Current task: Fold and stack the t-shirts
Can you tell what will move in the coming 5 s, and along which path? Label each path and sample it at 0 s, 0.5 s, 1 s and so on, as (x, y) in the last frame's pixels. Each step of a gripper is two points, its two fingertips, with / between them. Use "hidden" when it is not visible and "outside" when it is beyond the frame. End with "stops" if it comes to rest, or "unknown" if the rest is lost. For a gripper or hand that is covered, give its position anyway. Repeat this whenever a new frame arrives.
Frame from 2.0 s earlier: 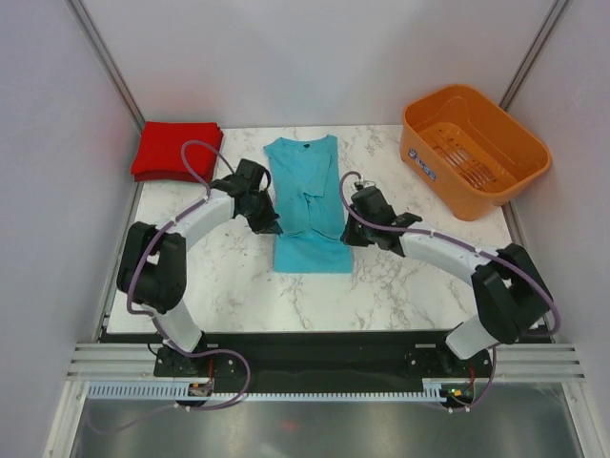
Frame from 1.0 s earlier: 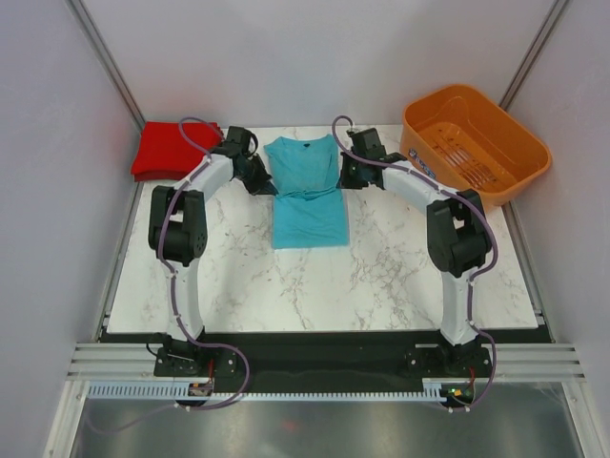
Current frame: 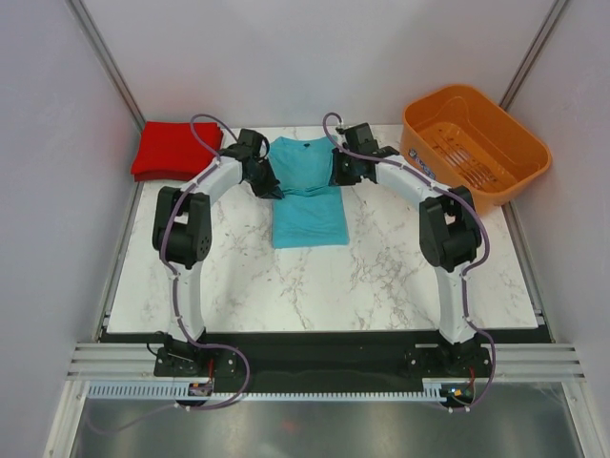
robot's left gripper: (281, 197)/(282, 196) (279, 180)/(280, 179) (270, 186)/(277, 182) (272, 189)/(281, 186) (273, 192)/(282, 190) (278, 189)/(278, 189) (275, 189)/(275, 189) (253, 193)/(260, 189) (284, 240)/(291, 238) (272, 240)/(284, 236) (266, 255)/(277, 249)
robot's right gripper: (331, 184)/(332, 184) (328, 189)/(330, 189) (332, 183)/(337, 183) (340, 183)/(346, 182) (335, 183)/(341, 182) (338, 185)/(338, 185) (339, 184)/(339, 184) (345, 186)/(348, 186) (337, 238)/(337, 238) (339, 236)/(344, 236) (341, 244)/(353, 246)

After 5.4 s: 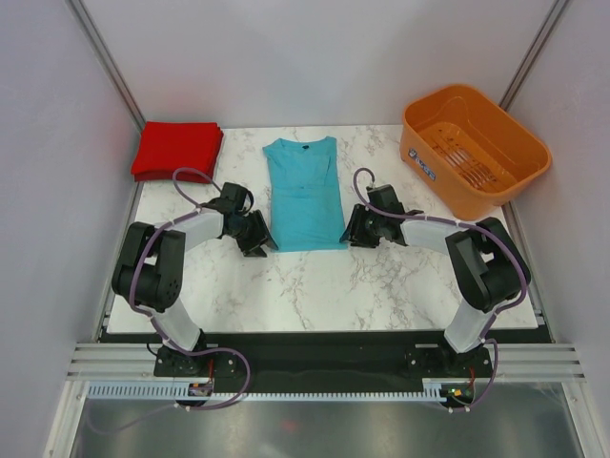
teal t-shirt: (306, 196) (306, 196) (306, 201) (306, 208) (306, 212) (306, 214) (307, 216) (314, 227) (318, 233) (318, 223) (317, 209)
robot's left gripper: (266, 254)/(277, 248) (271, 253)/(274, 251) (273, 252)/(273, 252) (270, 270)/(271, 269) (261, 273)/(271, 267) (262, 272)/(271, 267) (269, 269)/(269, 269) (274, 277)/(274, 277) (281, 288)/(281, 288) (284, 251)/(284, 251) (278, 189)/(278, 189)
robot's right gripper: (341, 241)/(351, 244) (340, 241)/(349, 244) (345, 246)/(345, 246) (340, 267)/(340, 267) (338, 272)/(348, 275) (334, 270)/(343, 274) (340, 273)/(340, 273) (353, 289)/(353, 289) (363, 297)/(363, 297) (363, 257)/(363, 257) (354, 193)/(354, 193)

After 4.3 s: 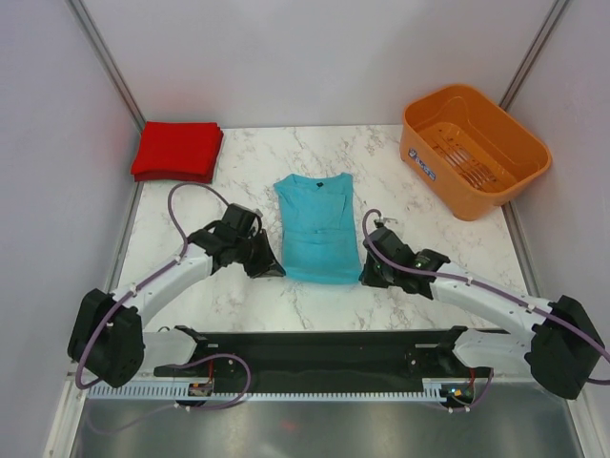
teal t-shirt: (318, 229) (317, 214) (317, 200) (315, 193) (315, 193) (315, 192) (316, 190) (316, 190) (316, 191) (314, 193) (314, 198)
robot's left gripper: (283, 272)/(283, 272) (280, 214)/(280, 214) (278, 172)/(278, 172) (273, 164)/(279, 159) (279, 169)/(284, 166) (287, 170)/(292, 167) (273, 163)/(282, 157) (272, 197)/(282, 191) (279, 208)/(283, 206) (279, 217)/(279, 217) (271, 212)/(277, 209)
robot's right gripper: (361, 279)/(361, 279) (358, 212)/(358, 212) (349, 173)/(349, 173) (344, 173)/(353, 174) (342, 176)/(356, 176) (345, 178)/(354, 177) (346, 174)/(359, 174) (344, 188)/(356, 189) (346, 212)/(355, 212) (351, 219)/(351, 219) (351, 224)/(359, 225)

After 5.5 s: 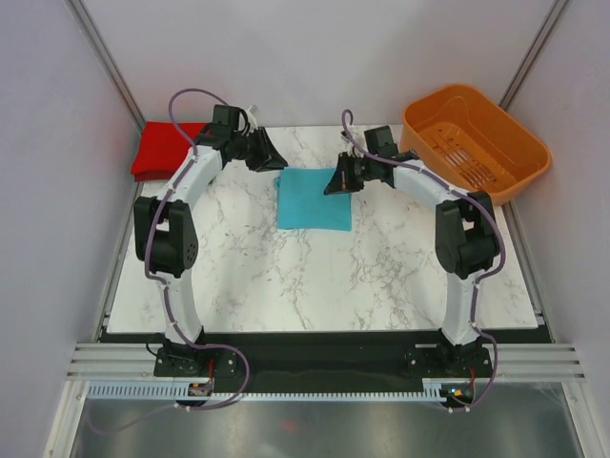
teal t-shirt: (314, 198) (315, 198) (315, 198) (315, 198) (315, 198) (315, 198) (315, 197) (312, 197) (281, 186) (236, 167) (209, 152)
robot's left gripper: (284, 167)/(287, 166) (288, 199)/(290, 197) (278, 188)/(290, 181) (276, 199)/(288, 192) (273, 194)/(284, 187) (274, 192)/(285, 187) (279, 192)/(289, 187) (285, 188)/(285, 188) (256, 171)/(256, 171) (221, 139)/(221, 139) (196, 128)/(196, 128)
robot's right gripper: (325, 194)/(325, 194) (316, 218)/(316, 218) (329, 192)/(339, 193) (338, 181)/(353, 180) (337, 179)/(347, 178) (336, 177)/(347, 178) (340, 185)/(353, 187) (349, 186)/(362, 187) (352, 199)/(364, 200) (347, 207)/(360, 208) (347, 206)/(360, 207)

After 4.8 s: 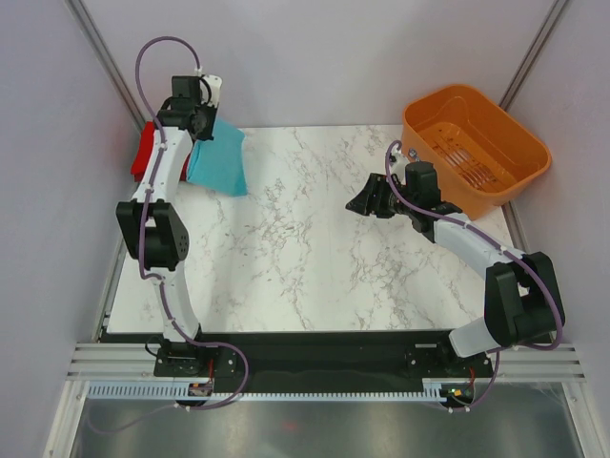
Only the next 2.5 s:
teal t-shirt: (217, 157) (190, 139) (186, 142) (181, 146) stops
robot's left gripper: (205, 132)/(205, 132) (172, 111)/(172, 111) (167, 113)/(167, 113) (132, 113)/(151, 115) (206, 134)/(226, 135) (243, 201)/(266, 212)
robot's right gripper: (347, 207)/(360, 208) (349, 207)/(362, 207) (351, 209)/(365, 210) (351, 212)/(365, 214) (352, 202)/(375, 205) (377, 194)/(404, 197)

